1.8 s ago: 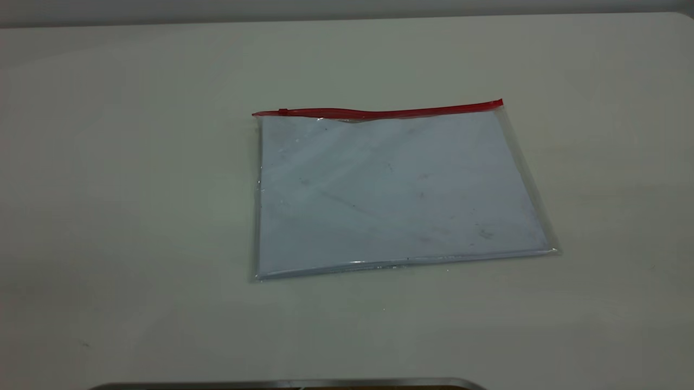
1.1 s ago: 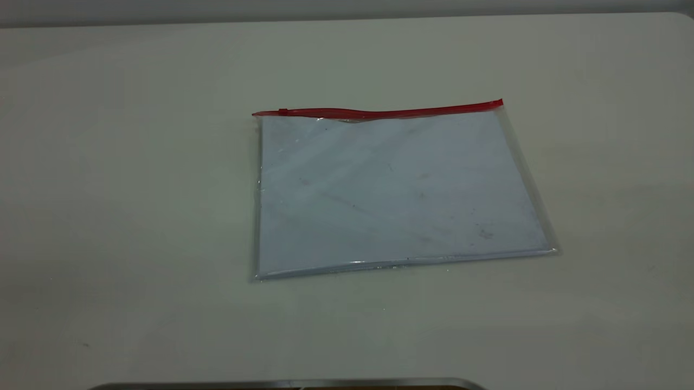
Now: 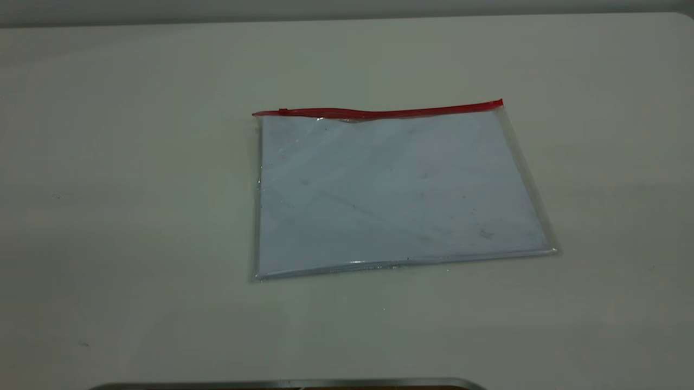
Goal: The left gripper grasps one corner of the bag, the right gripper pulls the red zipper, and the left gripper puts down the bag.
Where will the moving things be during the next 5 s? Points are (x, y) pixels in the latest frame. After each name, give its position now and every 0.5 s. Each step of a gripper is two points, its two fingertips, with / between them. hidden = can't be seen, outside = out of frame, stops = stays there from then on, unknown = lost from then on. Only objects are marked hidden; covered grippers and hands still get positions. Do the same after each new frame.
clear document bag with red zipper: (394, 190) (394, 190) (394, 190) (394, 190) (394, 190) (394, 190) (394, 189) (387, 184) (348, 177) (342, 172) (351, 174)
robot's left gripper: outside outside outside (157, 68)/(191, 54) (215, 123)/(243, 110) (252, 143)/(279, 134) (271, 149)/(292, 140) (288, 125)/(289, 125) (279, 69)/(278, 72) (282, 53)/(281, 56) (291, 56)/(289, 59)
robot's right gripper: outside outside outside outside outside outside outside outside outside (481, 46)/(516, 24) (353, 34)/(379, 16)

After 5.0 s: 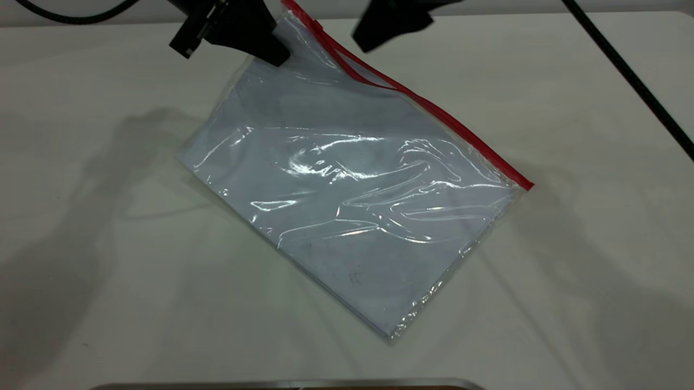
clear document bag with red zipper: (350, 173) (365, 176) (368, 177) (367, 175) (367, 171) (372, 161) (376, 154) (371, 159) (336, 178) stops
robot's left gripper: (289, 55)/(288, 58) (308, 46)/(307, 49) (312, 45)/(311, 48) (312, 47)/(311, 50) (322, 38)/(321, 41) (326, 33)/(325, 36) (316, 28)/(316, 31) (290, 47)/(290, 49) (275, 39)/(279, 51) outside outside
robot's right gripper: (361, 38)/(387, 20) (324, 20)/(343, 10) (327, 14)/(336, 10) (336, 24)/(338, 23) (385, 40)/(387, 39) (433, 69)/(434, 69) (492, 114)/(494, 113) (545, 145)/(548, 143) (514, 125)/(536, 115) outside outside

